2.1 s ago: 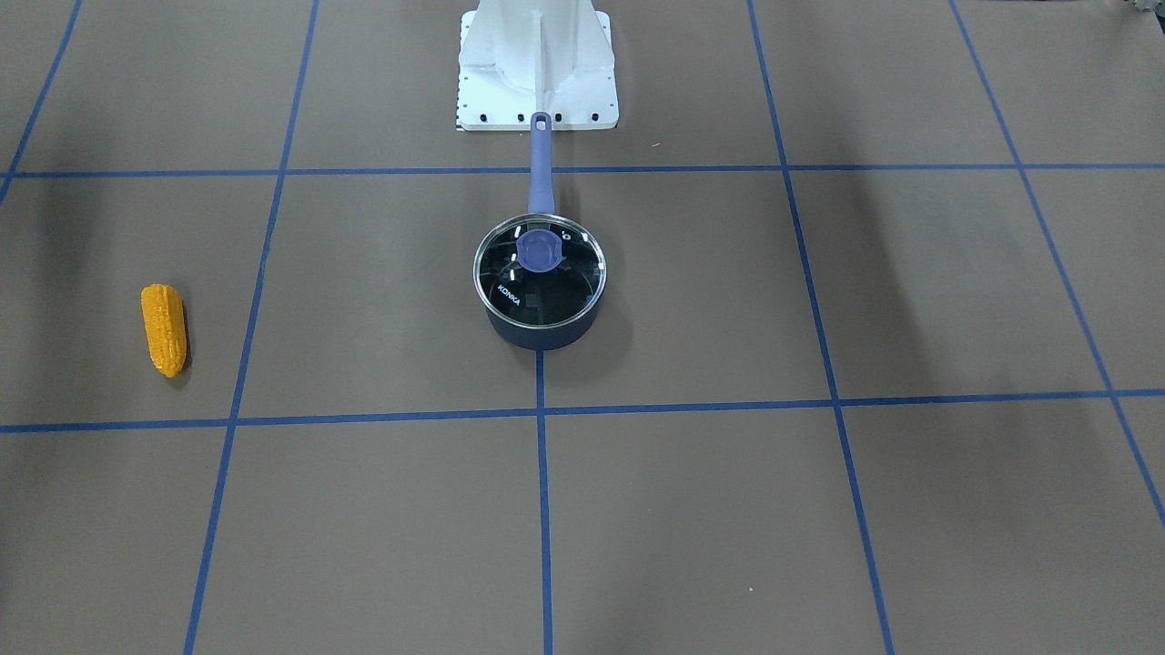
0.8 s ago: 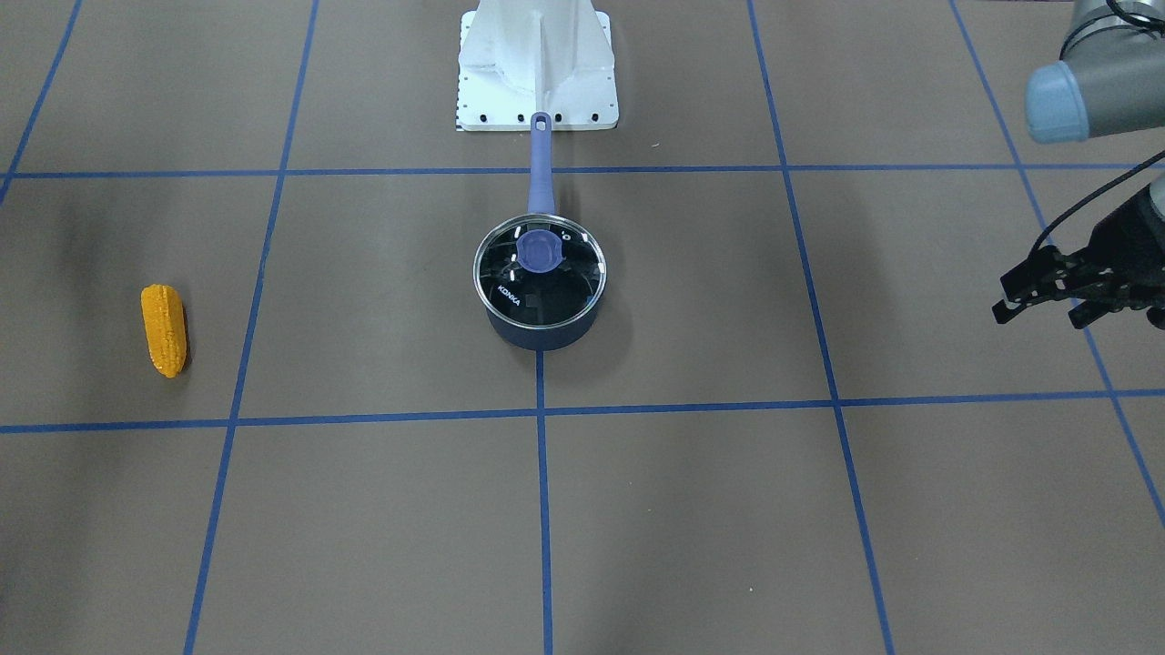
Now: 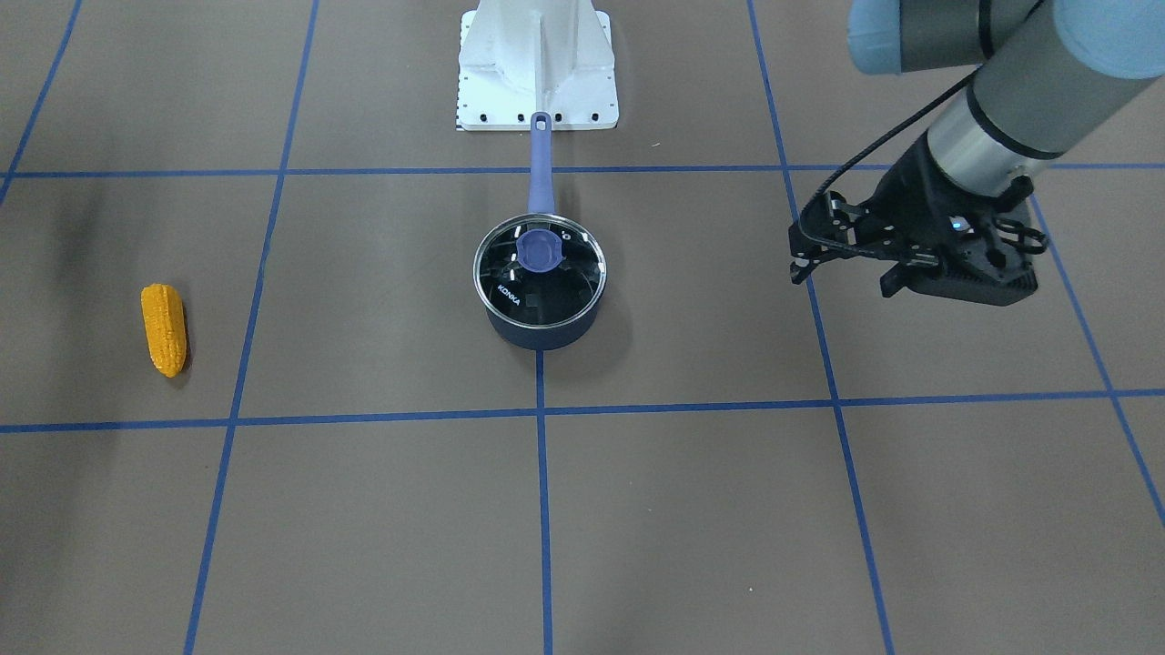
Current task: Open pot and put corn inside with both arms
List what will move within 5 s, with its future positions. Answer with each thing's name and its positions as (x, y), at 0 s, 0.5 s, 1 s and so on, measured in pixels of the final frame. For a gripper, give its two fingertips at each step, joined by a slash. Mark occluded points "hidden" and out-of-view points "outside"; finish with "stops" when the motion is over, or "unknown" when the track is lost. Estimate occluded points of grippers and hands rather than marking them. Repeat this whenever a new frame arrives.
robot's left gripper: (883, 292)/(800, 279) (769, 257)/(689, 244) (694, 241)/(617, 230) (646, 235)/(571, 223) (605, 229)/(532, 217) (587, 225)/(514, 217) stops
robot's right gripper: outside (21, 290)/outside (89, 292)/(13, 318) (133, 302)/(57, 327) (162, 304)/(88, 329) (177, 307)/(105, 331) (185, 309)/(118, 333) (198, 312)/(134, 336) (195, 316)/(140, 337) (188, 321)/(151, 335) (184, 323)/(154, 335)

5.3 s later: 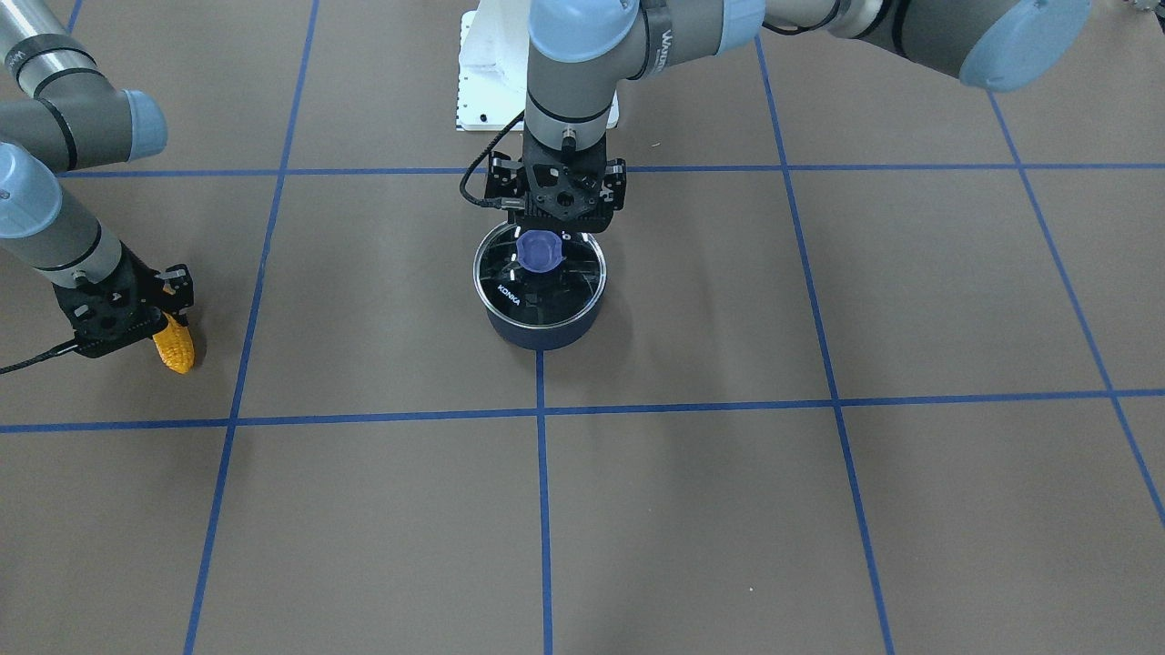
yellow corn cob: (169, 329) (185, 335) (202, 343) (211, 348) (211, 349) (211, 349) (211, 350) (211, 351) (238, 348) (288, 343) (363, 316)
glass lid with blue knob: (541, 269) (541, 269) (541, 269) (541, 269) (541, 269) (541, 269) (538, 270) (536, 271) (556, 276) (597, 287) (674, 300)
robot's left gripper: (588, 229)/(516, 226) (591, 238)/(519, 235) (576, 252)/(506, 246) (573, 256)/(504, 251) (572, 259)/(505, 254) (566, 261)/(511, 257) (564, 261)/(516, 258) (558, 261)/(514, 258) (558, 257)/(513, 253) (597, 269)/(551, 261) (699, 288)/(652, 276)
robot's right gripper: (185, 323)/(158, 335) (198, 325)/(170, 337) (223, 336)/(195, 350) (228, 339)/(200, 353) (228, 340)/(199, 353) (228, 340)/(198, 354) (226, 342)/(197, 355) (226, 342)/(196, 356) (237, 344)/(207, 358) (287, 339)/(256, 354) (380, 309)/(351, 324)

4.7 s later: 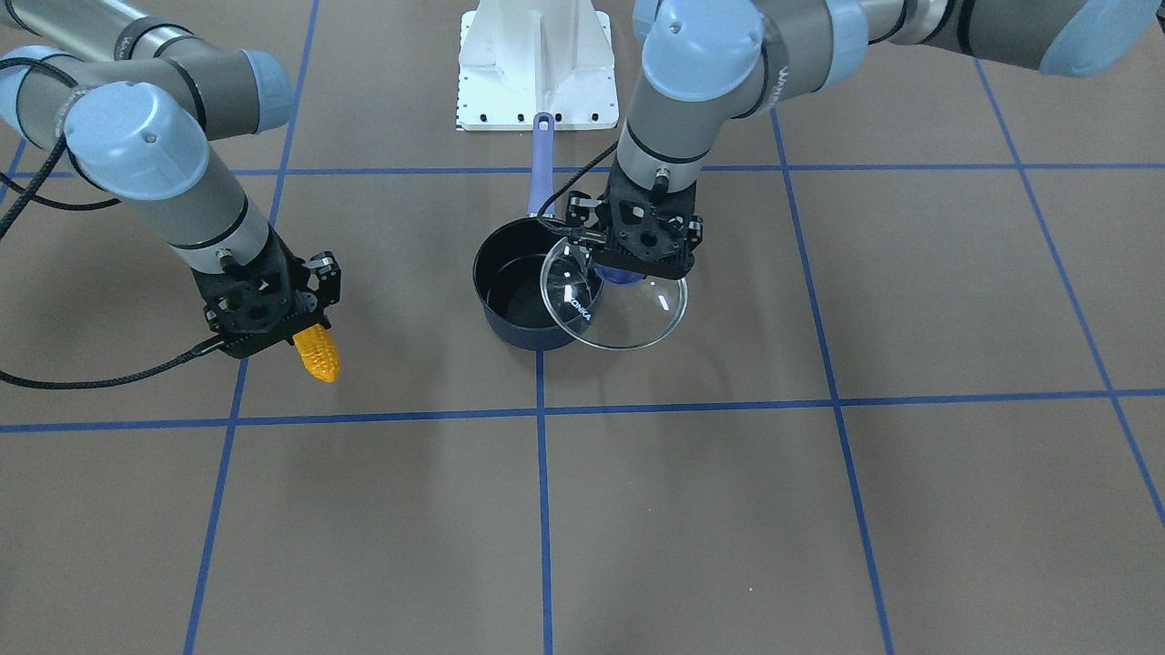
yellow corn cob: (309, 340) (402, 298) (489, 259) (510, 271) (532, 282) (542, 287) stops
glass lid with blue knob: (613, 291) (717, 306) (817, 320) (871, 319) (925, 319) (947, 316) (944, 312) stops
robot's left gripper: (637, 277)/(589, 268) (741, 294)/(694, 280) (851, 314)/(805, 296) (930, 325)/(885, 306) (976, 316)/(933, 297) (982, 305)/(942, 288) (982, 293)/(944, 277) (980, 295)/(942, 279) (981, 300)/(938, 281) (1012, 314)/(951, 288) (1130, 321)/(1059, 301)
robot's right gripper: (322, 328)/(292, 343) (429, 288)/(401, 303) (504, 245)/(478, 262) (529, 233)/(503, 251) (538, 230)/(502, 255) (550, 219)/(493, 261) (544, 227)/(485, 269) (534, 235)/(475, 277) (529, 239)/(469, 281) (505, 258)/(444, 299) (419, 308)/(352, 349)

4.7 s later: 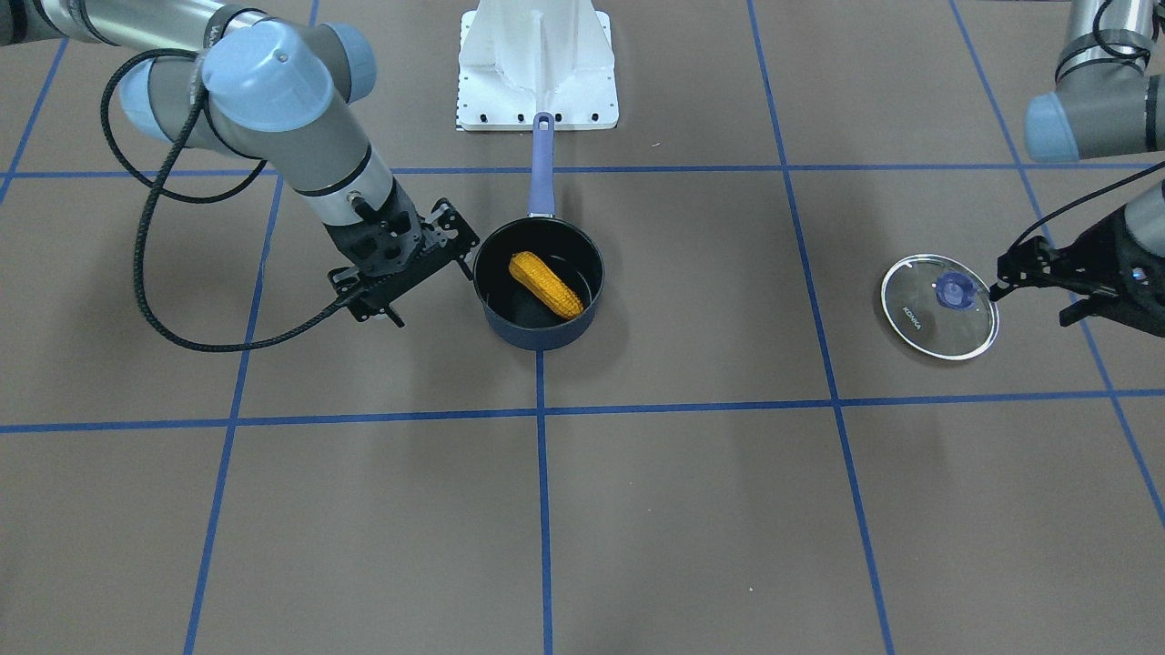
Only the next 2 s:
robot's left gripper: (1058, 319)/(993, 296) outside/(1100, 295) outside outside outside
robot's right gripper: (471, 280)/(408, 322) (363, 334)/(290, 369) (110, 376)/(15, 401) outside outside

